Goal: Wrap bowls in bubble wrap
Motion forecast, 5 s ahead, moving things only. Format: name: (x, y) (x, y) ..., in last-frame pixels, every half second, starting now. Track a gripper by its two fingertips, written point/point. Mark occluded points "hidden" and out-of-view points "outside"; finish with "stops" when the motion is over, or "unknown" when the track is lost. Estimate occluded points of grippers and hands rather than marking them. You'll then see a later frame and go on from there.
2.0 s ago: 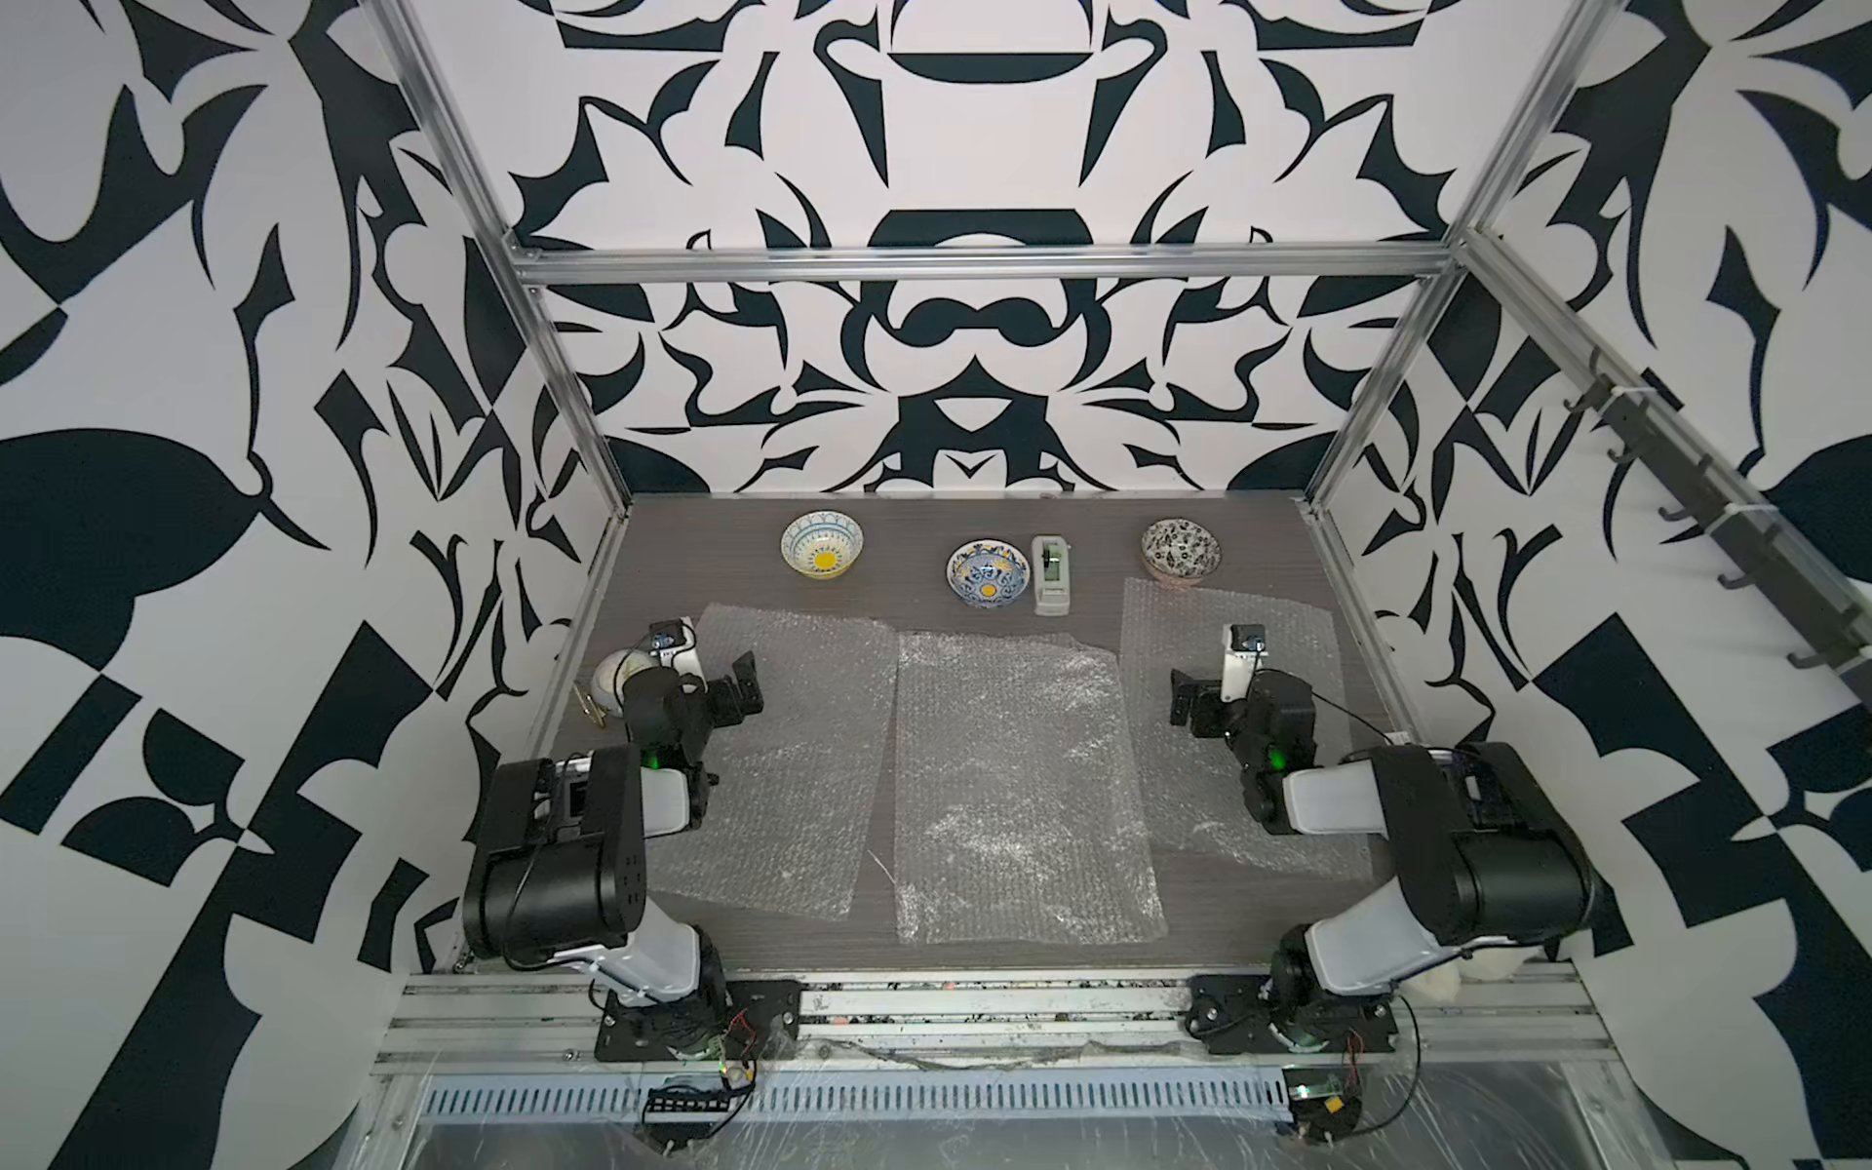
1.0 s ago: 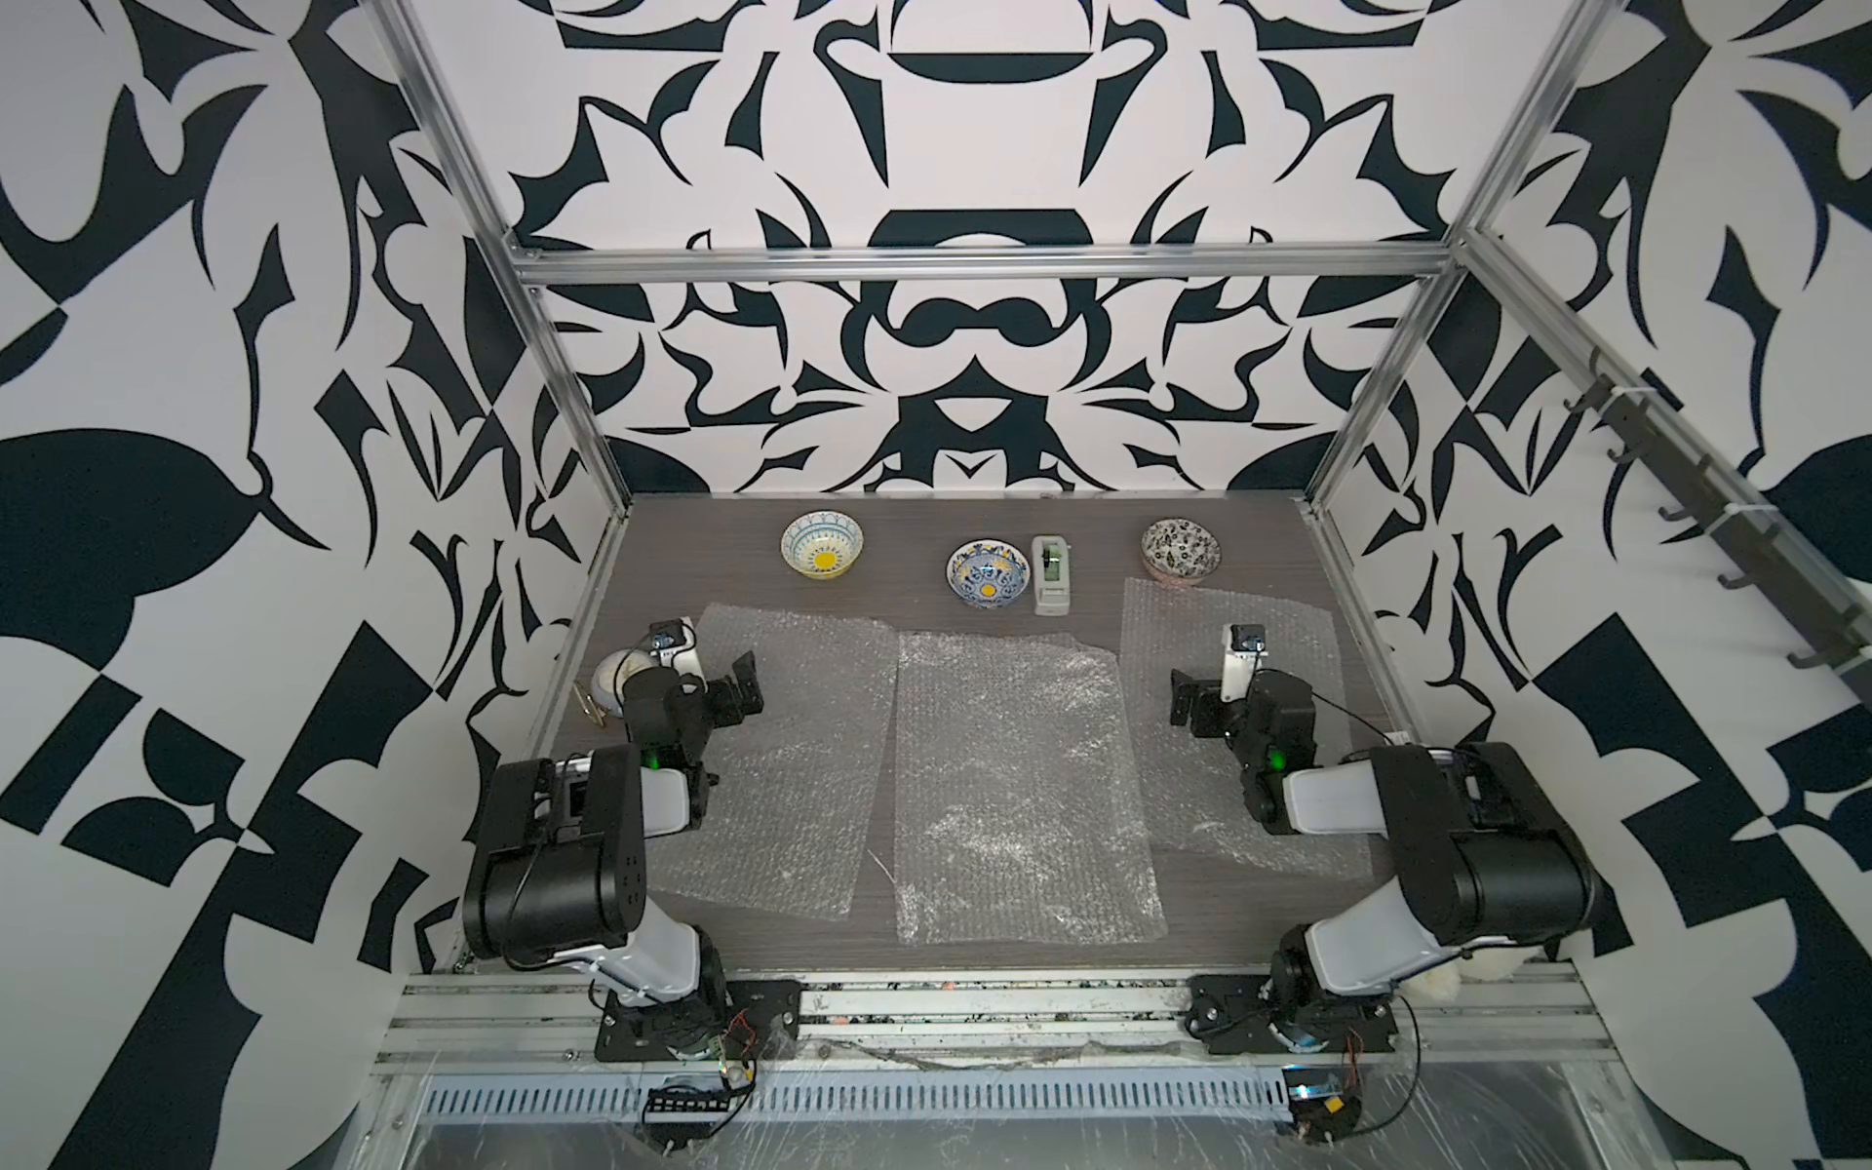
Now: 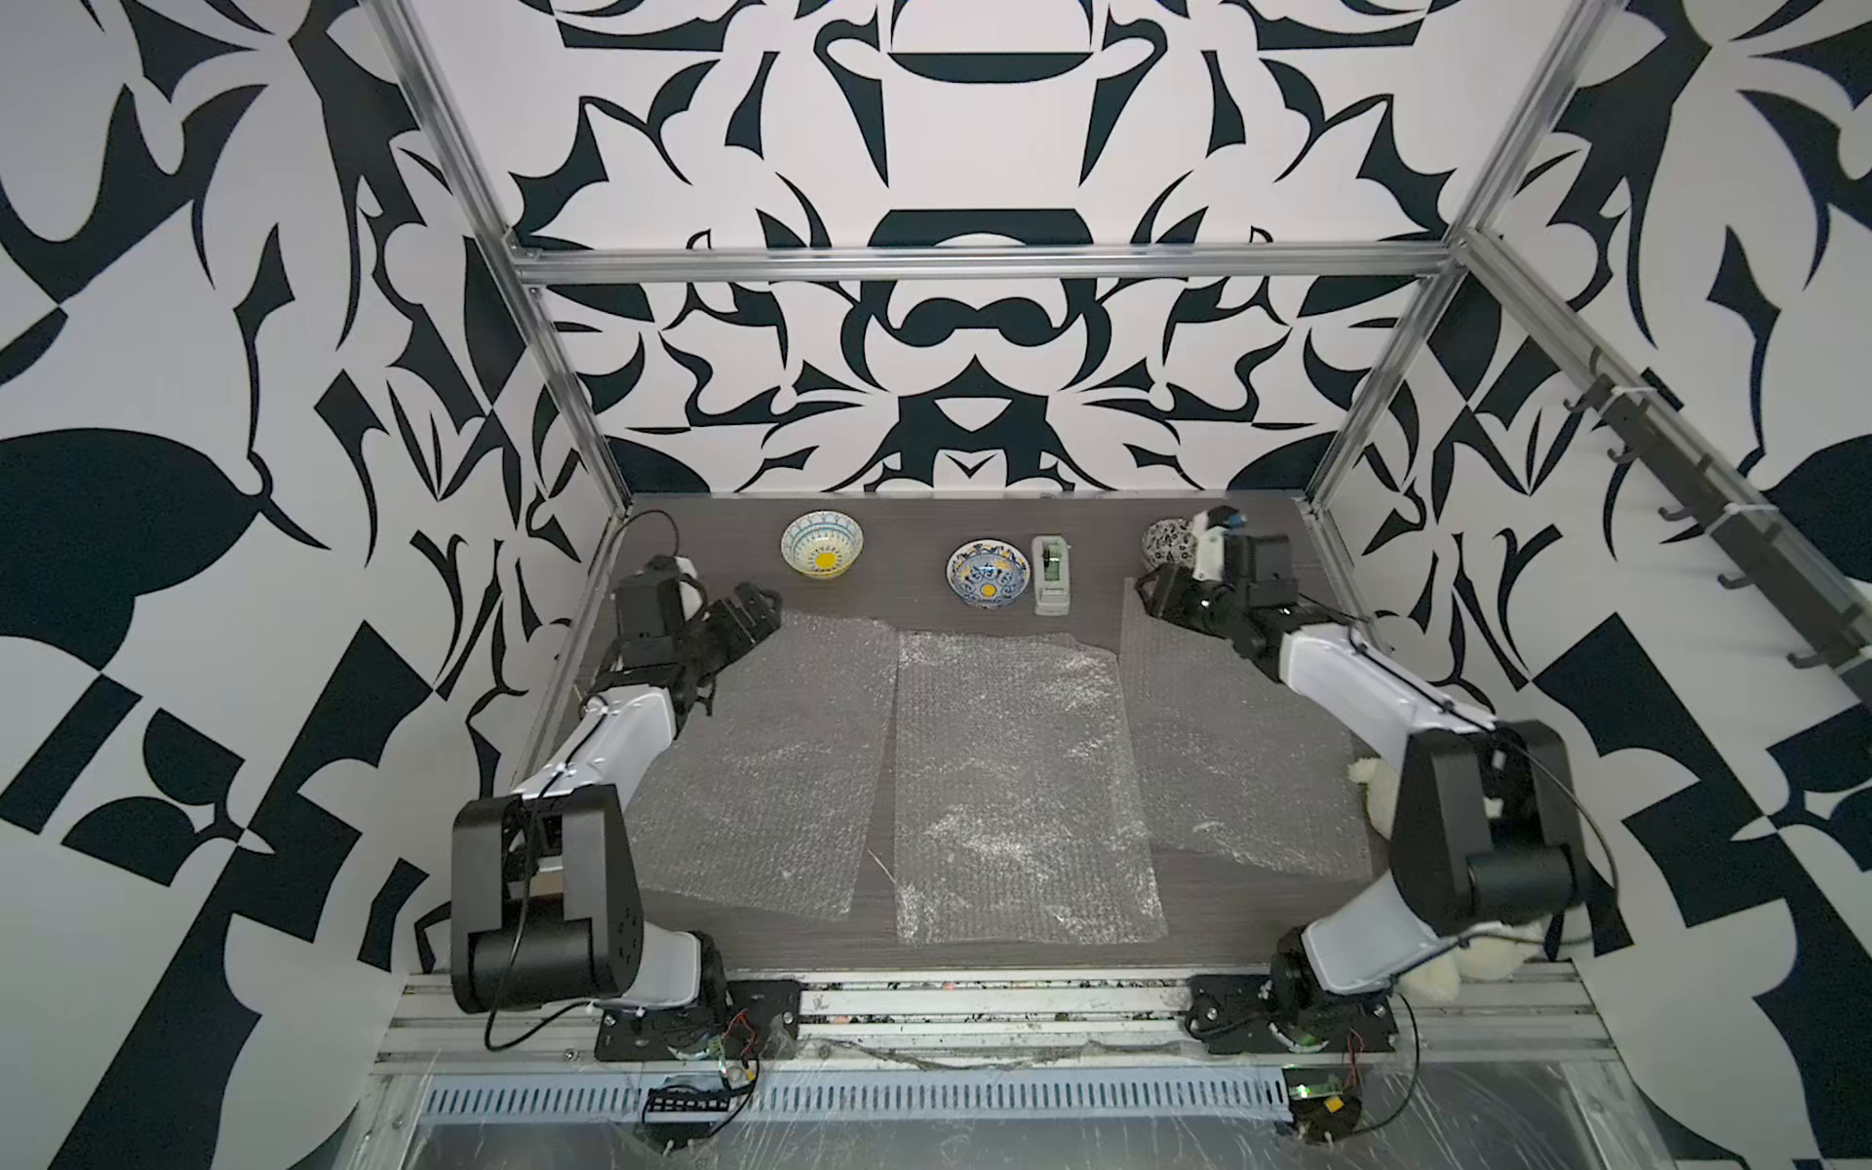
blue and yellow patterned bowl: (989, 573) (988, 573) (986, 575) (989, 582) (1003, 720) (1006, 734) stops
left gripper: (755, 585)/(778, 617) (886, 629)/(903, 670) (905, 652)/(919, 696) (898, 649)/(910, 696) (898, 649)/(910, 696) (921, 643)/(933, 693) (957, 692)/(960, 735) (973, 721)/(973, 757) (975, 723)/(975, 756) (977, 713)/(976, 749) (979, 704)/(977, 741)
right gripper: (1150, 570)/(1141, 605) (1027, 566)/(1016, 593) (1028, 562)/(1019, 587) (1033, 565)/(1027, 585) (1047, 696)/(1041, 714) (1047, 708)/(1041, 725) (1108, 656)/(1098, 675) (1104, 635)/(1117, 655) (1068, 657)/(1093, 675) (1038, 693)/(1058, 709) (1009, 730)/(1022, 742)

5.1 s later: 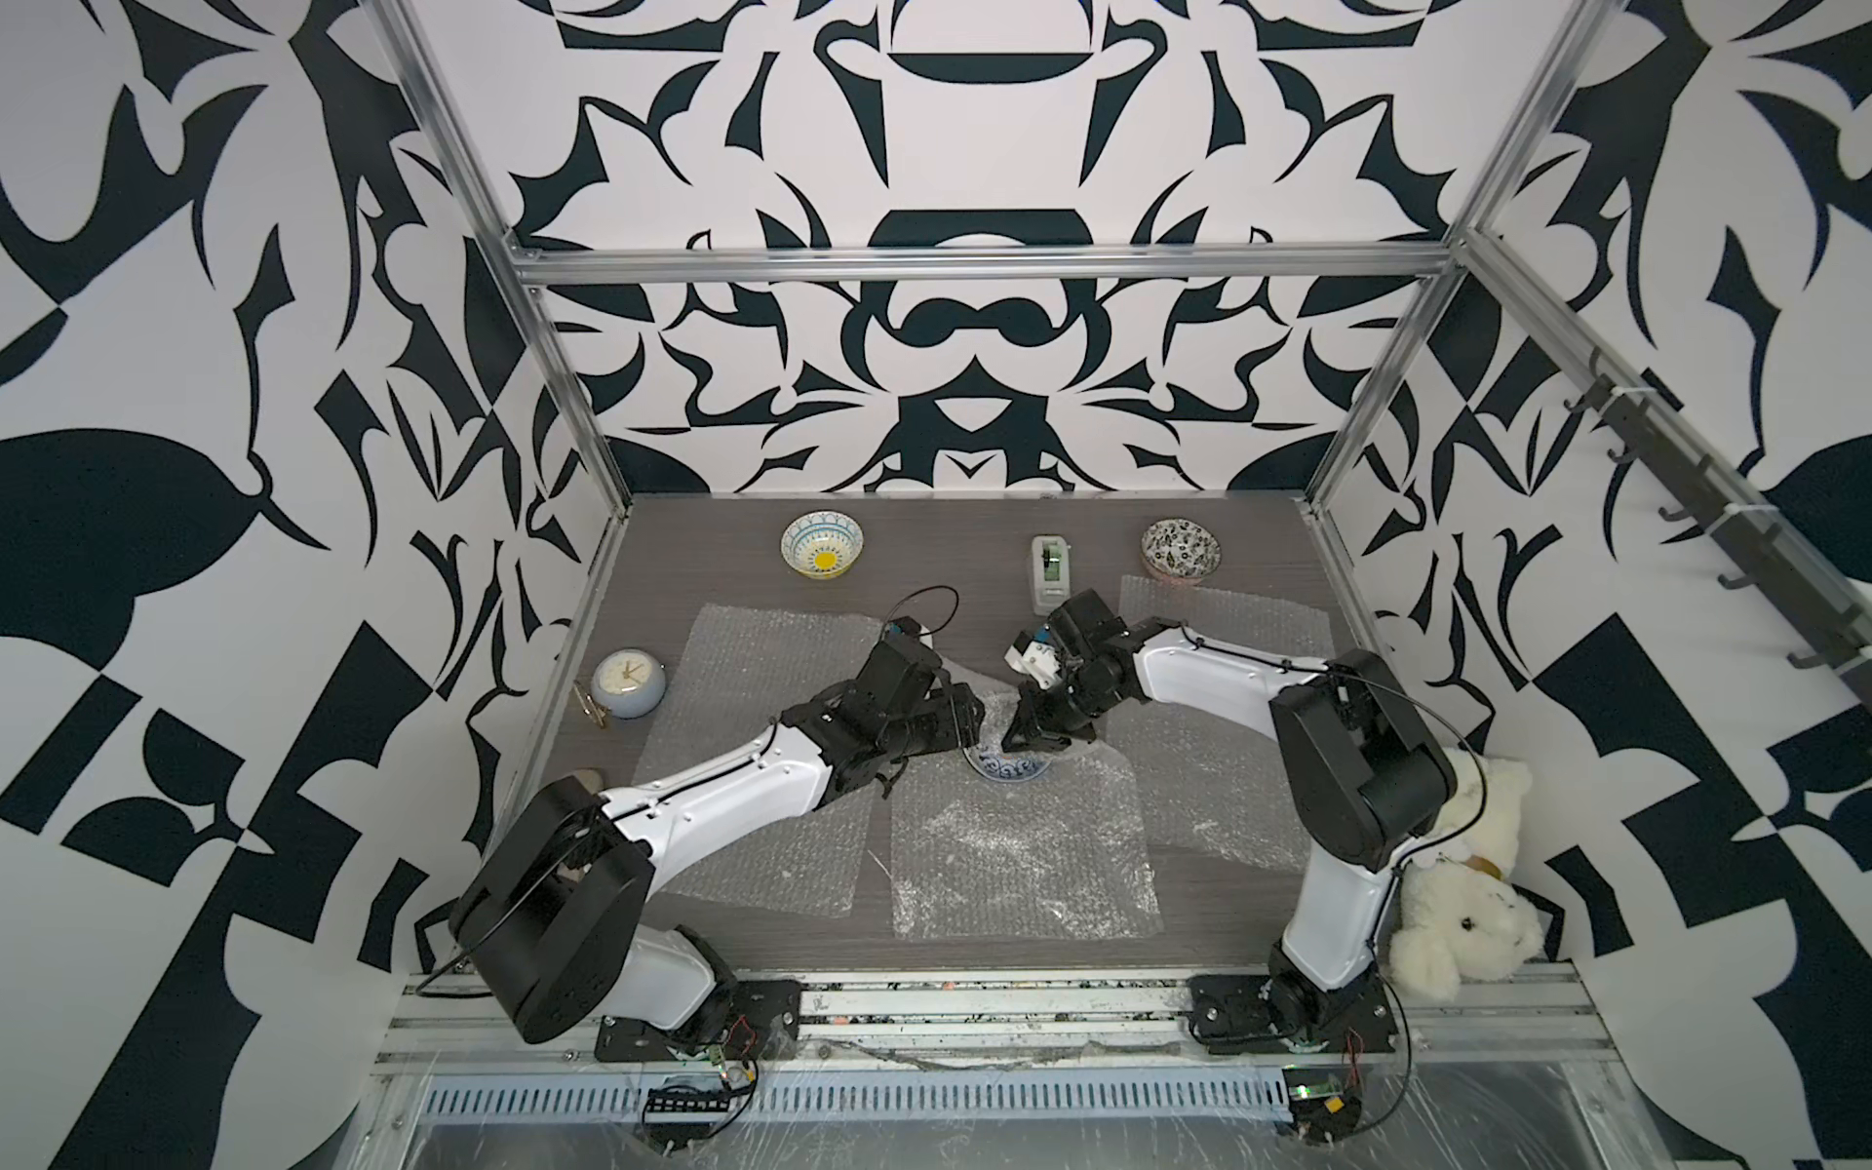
left gripper: (980, 702)/(977, 740) (980, 721)/(979, 753) (983, 728)/(980, 758) (980, 723)/(978, 753) (944, 683)/(941, 712) (903, 639)/(896, 662) (907, 636)/(898, 658) (911, 633)/(900, 654) (929, 643)/(919, 659) (971, 682)/(962, 693) (1017, 732)/(1009, 743)

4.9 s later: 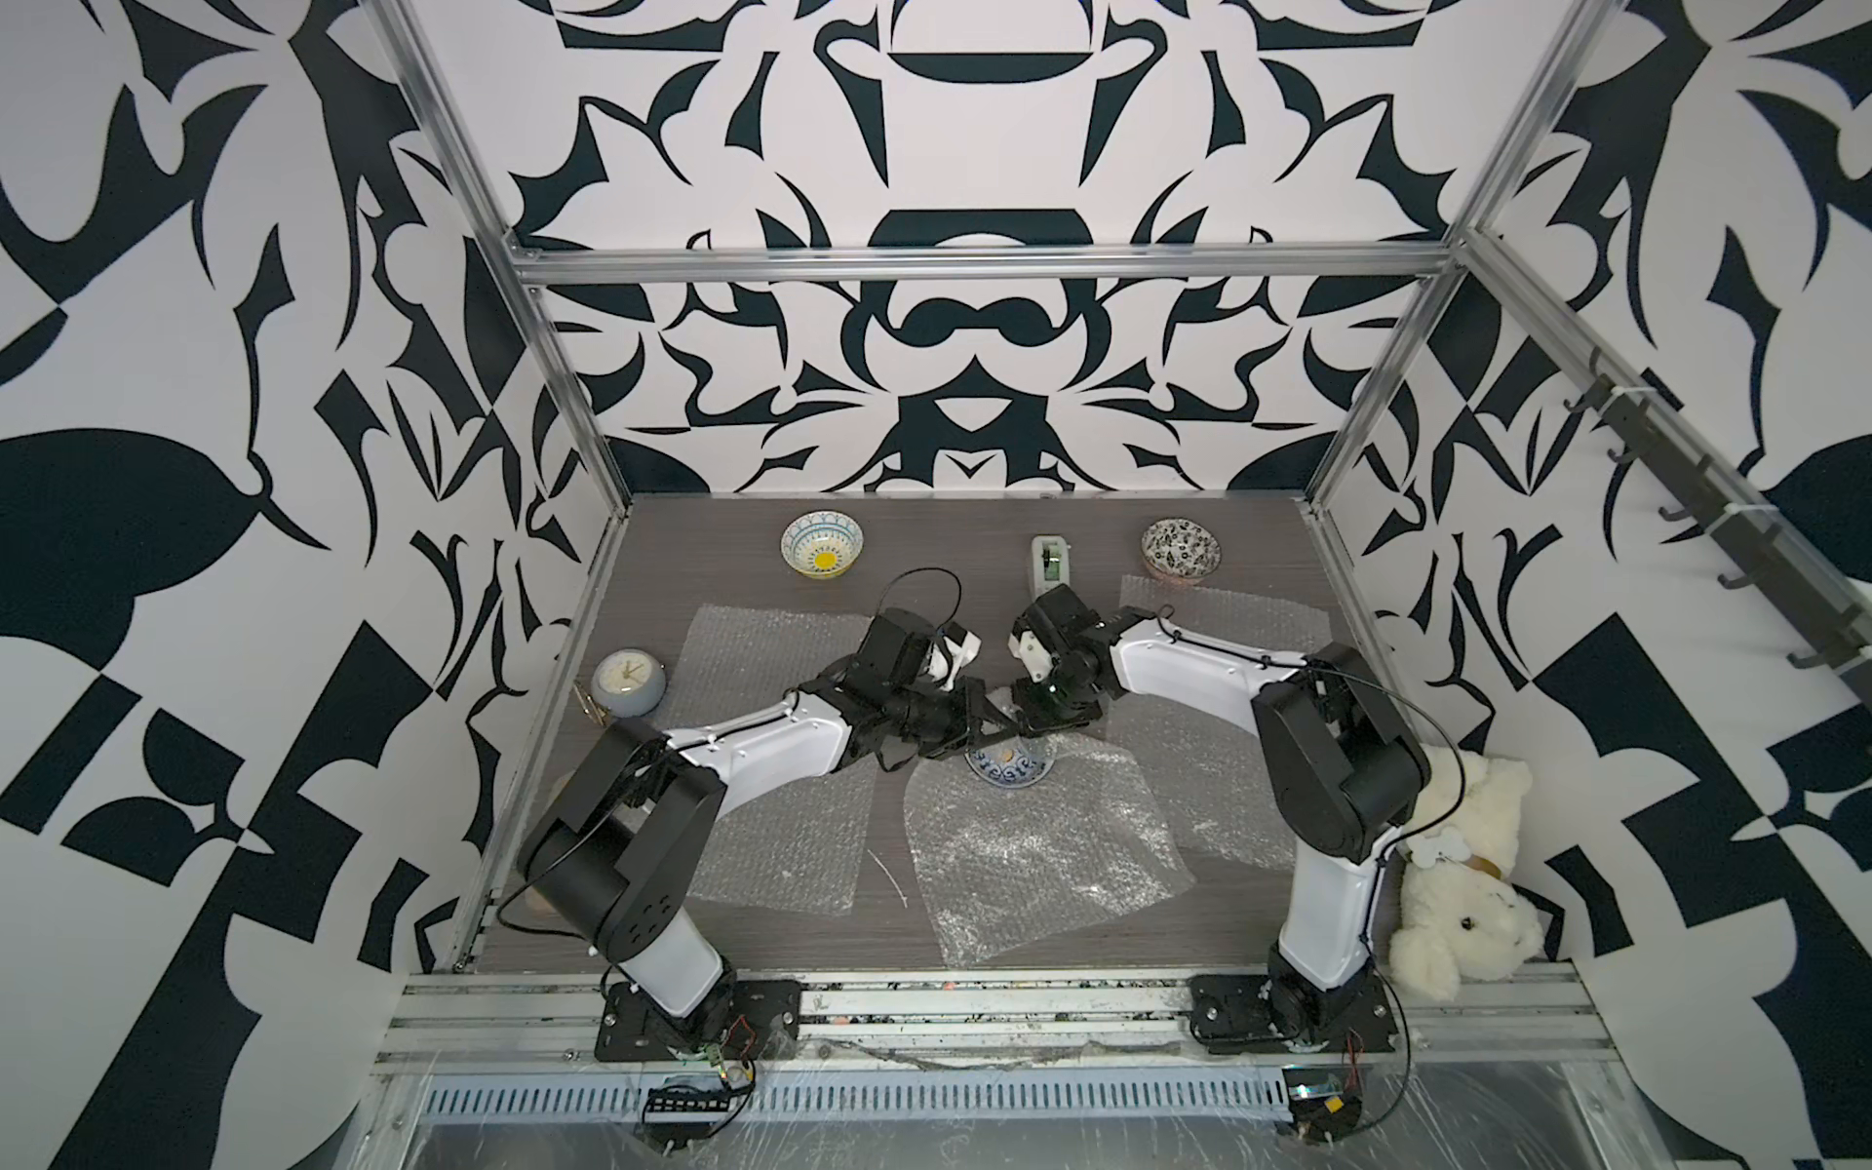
blue and yellow patterned bowl: (1009, 743) (1012, 749) (1012, 749) (1012, 749) (1011, 748) (1008, 746) (1001, 739) (992, 705) (993, 685) (995, 670) (999, 668)
shiny bubble wrap sheet: (1035, 825) (1041, 834) (1038, 834) (1038, 834) (1038, 833) (1034, 830) (1022, 821) (1000, 787) (1000, 764) (1000, 746) (997, 746)
left gripper: (1015, 725)/(1006, 737) (1027, 758)/(1018, 766) (1015, 760)/(1006, 772) (1015, 760)/(1006, 772) (1014, 754)/(1004, 768) (1002, 722)/(990, 745) (970, 699)/(959, 730) (965, 696)/(956, 725) (981, 669)/(969, 691) (995, 648)/(980, 665) (996, 656)/(983, 672)
right gripper: (1018, 720)/(1030, 734) (1012, 722)/(1024, 737) (1018, 699)/(1027, 711) (1008, 717)/(1024, 729) (1000, 723)/(1017, 735) (1003, 726)/(1017, 741) (1013, 723)/(1024, 738) (1018, 696)/(1027, 714) (1019, 678)/(1030, 696) (1028, 672)/(1040, 689) (1066, 712)/(1079, 726)

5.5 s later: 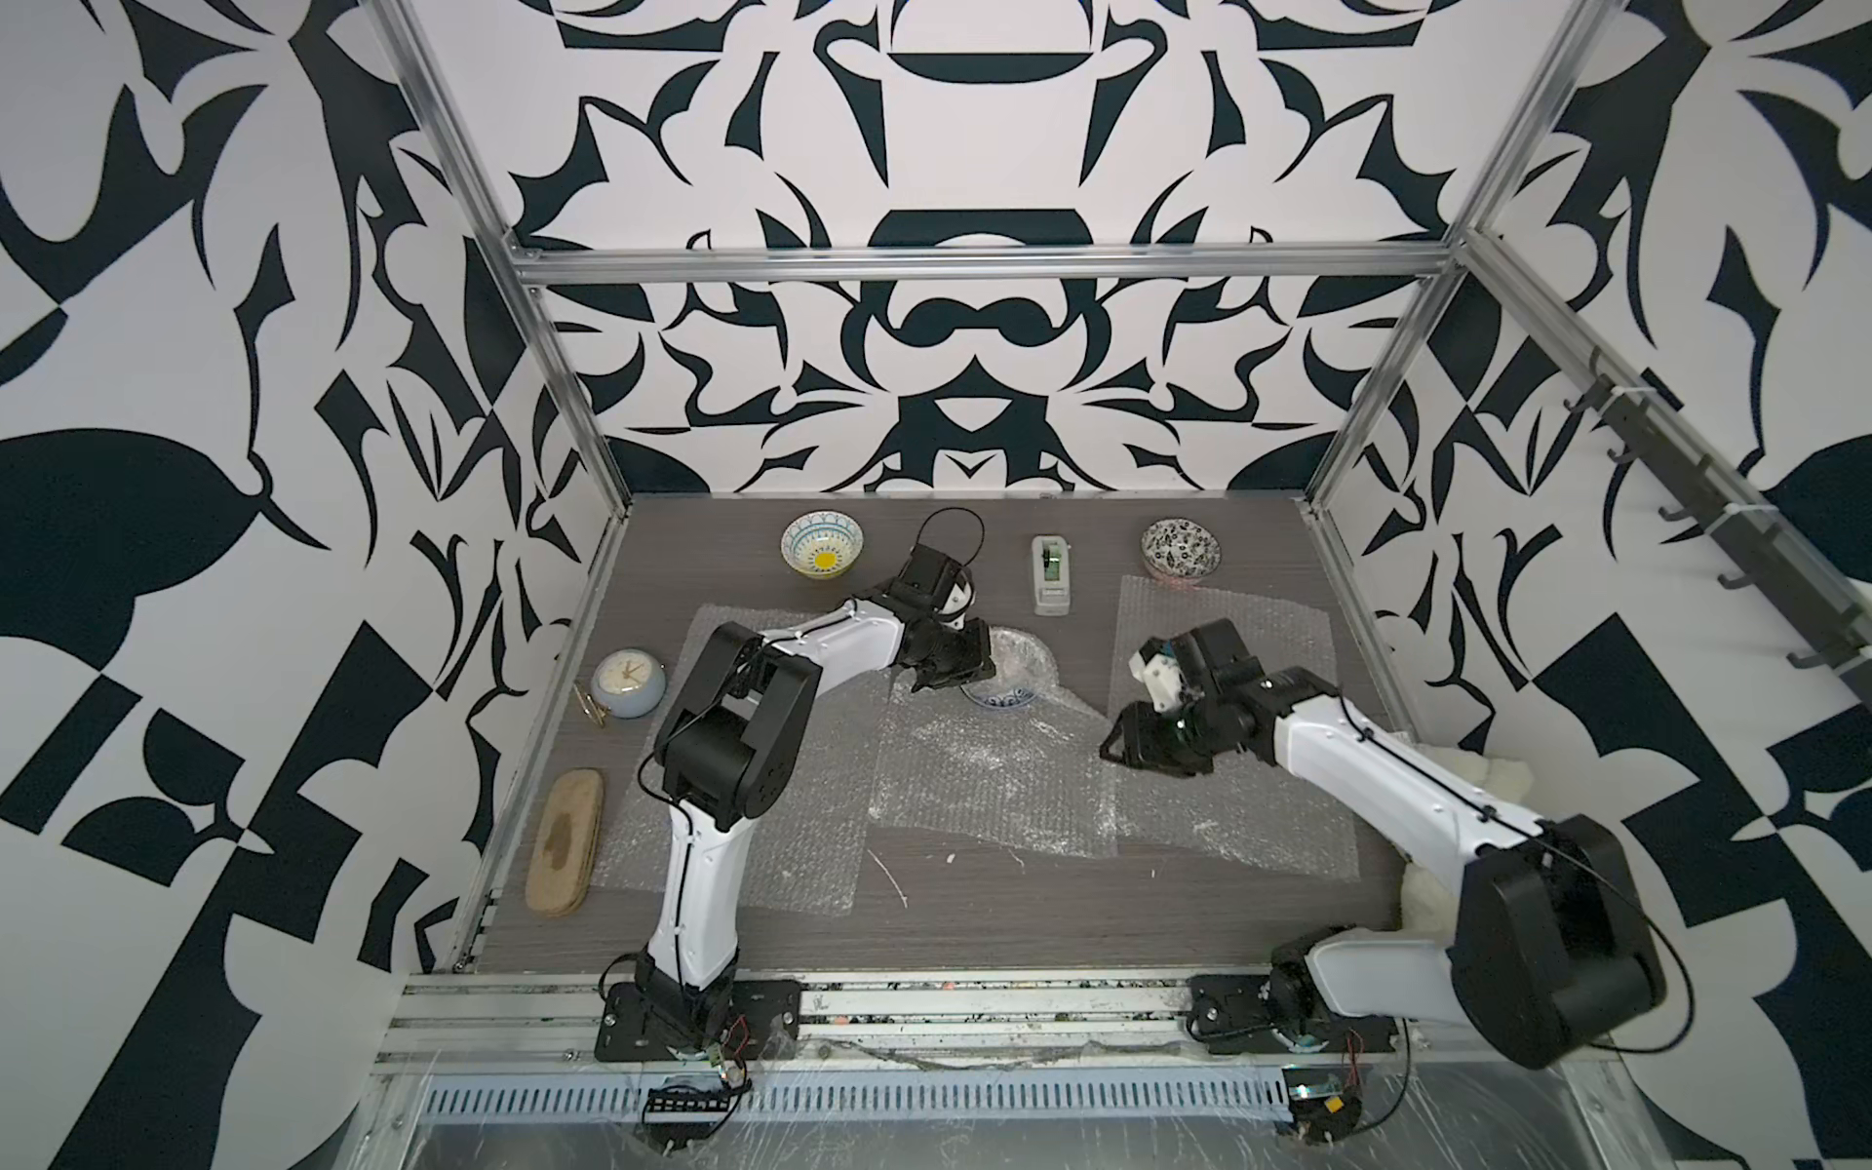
right gripper: (1103, 752)/(1117, 763) (1094, 828)/(1112, 839) (1103, 825)/(1112, 837) (1086, 756)/(1098, 768) (1069, 688)/(1085, 699) (1091, 696)/(1106, 714) (1095, 723)/(1112, 741) (1088, 736)/(1104, 752) (1073, 741)/(1087, 752) (1074, 739)/(1083, 748) (1057, 704)/(1066, 713)

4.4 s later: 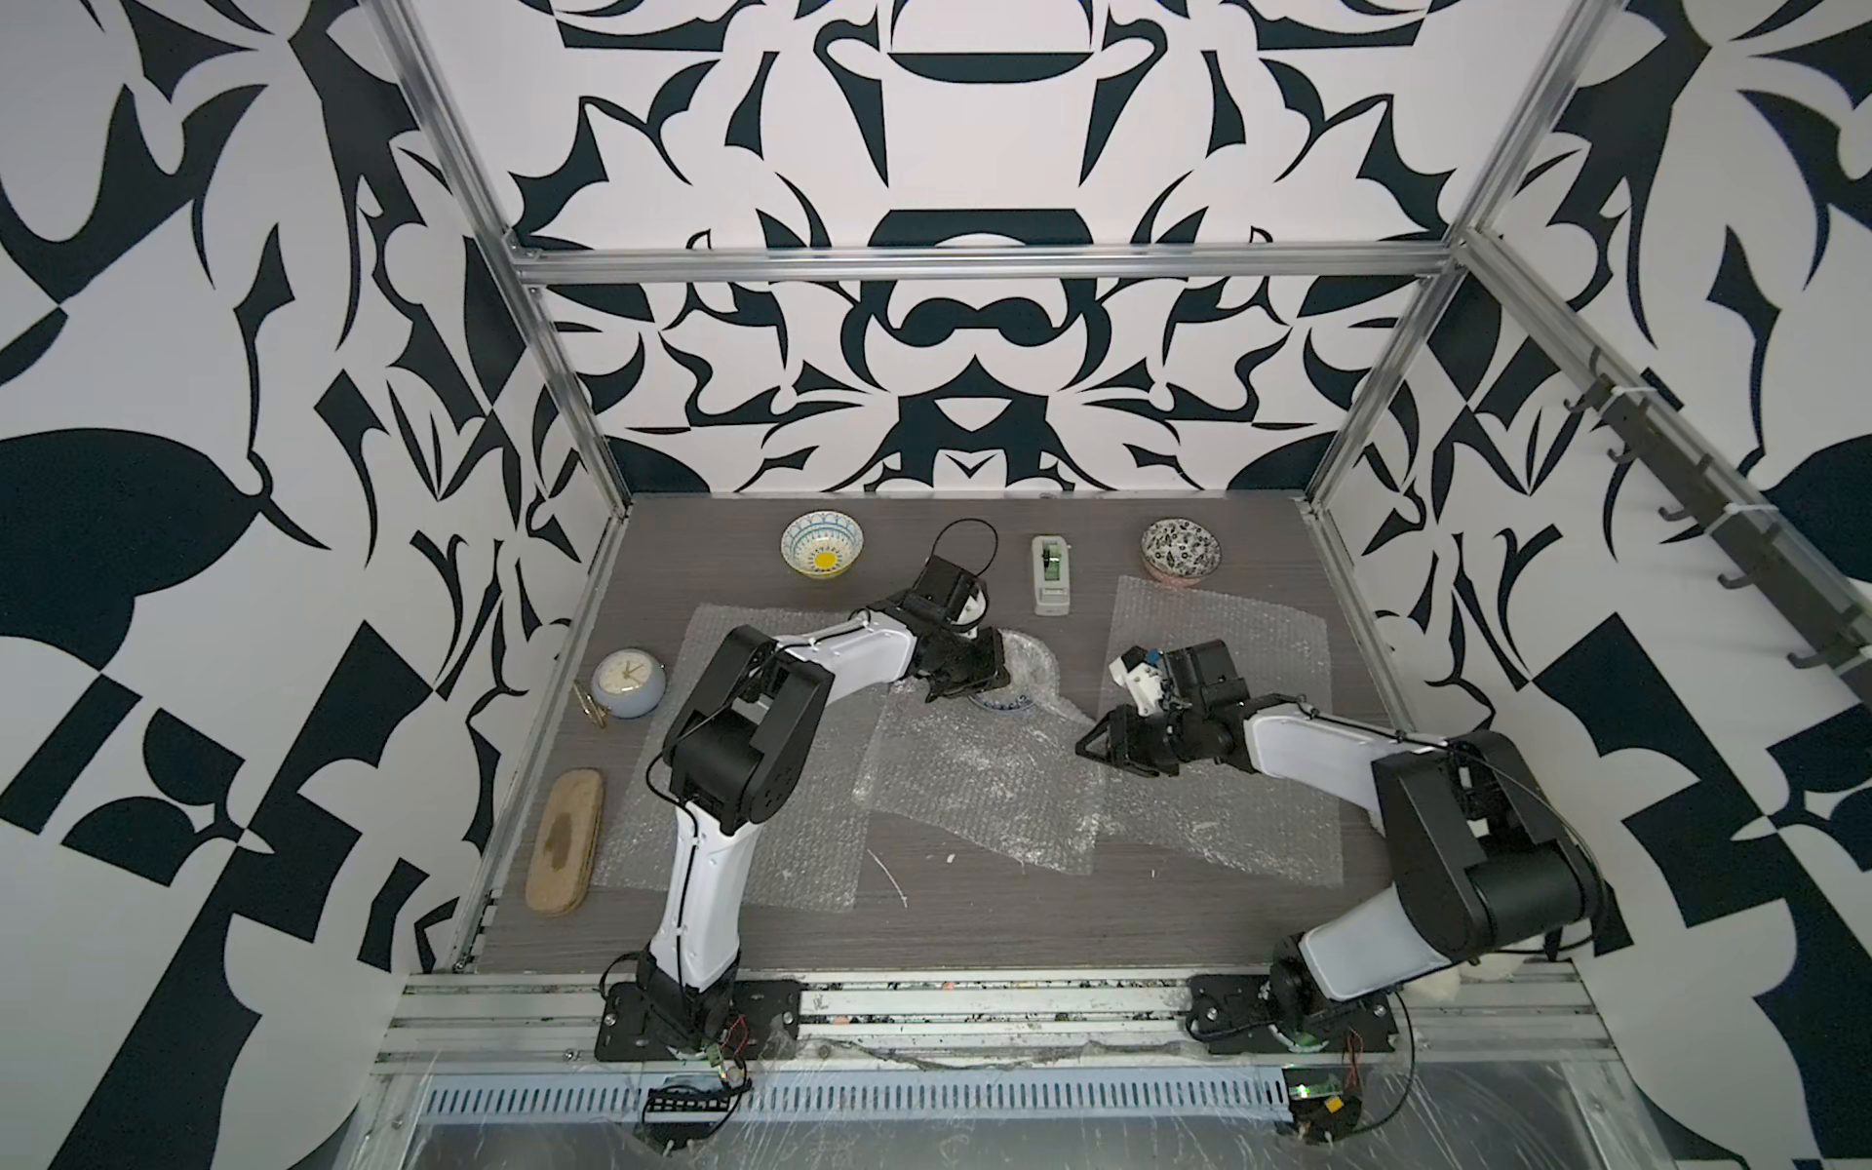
shiny bubble wrap sheet: (983, 752) (977, 743) (959, 722) (978, 730) (999, 734) (1016, 734) (1018, 734) (1021, 734) (1007, 734) (975, 729) (968, 728)
left gripper: (1009, 670)/(997, 687) (1012, 673)/(1000, 687) (1009, 673)/(997, 687) (1013, 673)/(1001, 689) (995, 645)/(981, 662) (970, 614)/(953, 630) (982, 642)/(965, 656) (994, 670)/(977, 682) (966, 656)/(953, 670) (948, 645)/(936, 660) (945, 643)/(933, 658)
right gripper: (1076, 746)/(1085, 755) (1065, 714)/(1073, 722) (1027, 664)/(1035, 673) (1025, 646)/(1034, 654) (1017, 639)/(1027, 649) (1004, 647)/(1016, 659) (999, 648)/(1011, 660) (994, 649)/(1006, 661) (990, 652)/(1002, 663) (984, 655)/(996, 666) (992, 632)/(1006, 643)

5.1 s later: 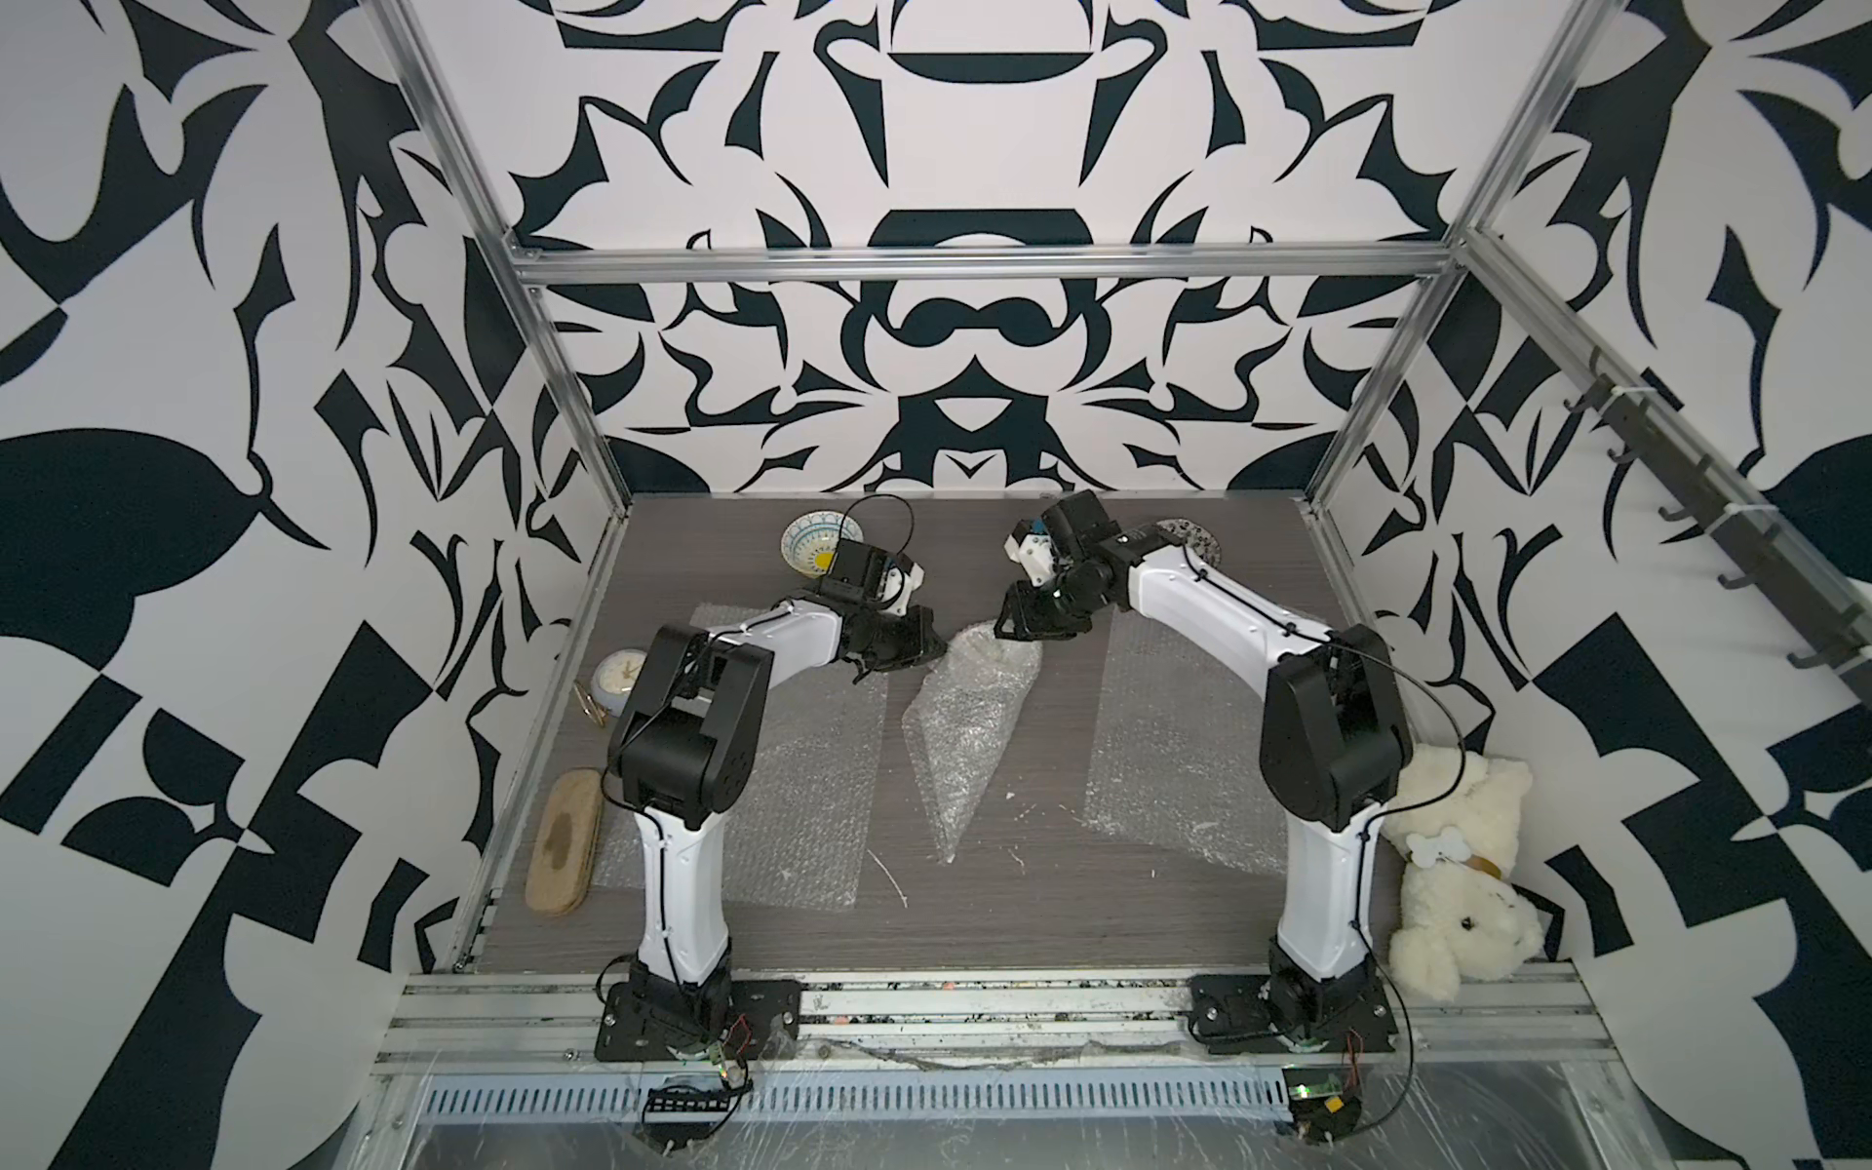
blue and yellow patterned bowl: (992, 664) (1026, 654) (1040, 650) stops
shiny bubble wrap sheet: (968, 728) (1044, 723) (1070, 718) (1070, 717) (1067, 715) (1065, 711) (1055, 704) (1053, 702) (1047, 699) (1041, 693) (1035, 682)
clear bubble wrap sheet: (1217, 728) (1224, 723) (1230, 720) (1231, 720) (1229, 721) (1226, 722) (1247, 767) (1247, 790) (1243, 796) (1240, 796) (1205, 796)
left gripper: (945, 643)/(933, 658) (986, 665)/(975, 680) stops
right gripper: (994, 626)/(1009, 638) (1026, 641)/(1038, 652) (1051, 634)/(1068, 646) (1109, 739)/(1126, 753) (1132, 792)/(1148, 805) (1127, 790)/(1139, 802) (1105, 771)/(1117, 783) (1100, 776)/(1118, 785) (1088, 740)/(1112, 749) (1079, 728)/(1103, 737) (1041, 682)/(1062, 690)

